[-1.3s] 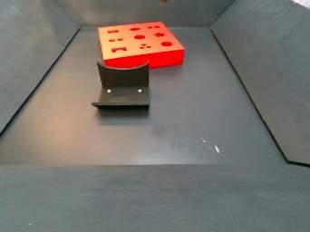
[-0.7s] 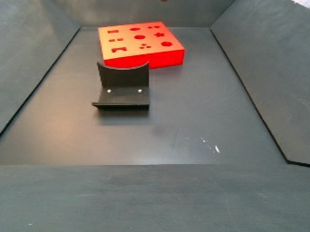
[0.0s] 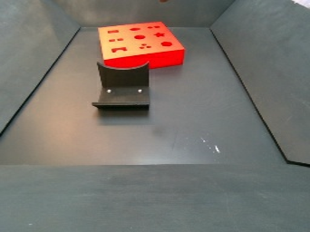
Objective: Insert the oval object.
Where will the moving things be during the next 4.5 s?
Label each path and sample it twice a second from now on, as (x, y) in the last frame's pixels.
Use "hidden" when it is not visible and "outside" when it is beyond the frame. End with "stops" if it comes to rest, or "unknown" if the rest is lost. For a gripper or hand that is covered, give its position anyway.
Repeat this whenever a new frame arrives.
brown oval peg: (163, 0) hidden (154, 2) (146, 3) (139, 5) (134, 7) (134, 11) (134, 13) (134, 15) (134, 16)

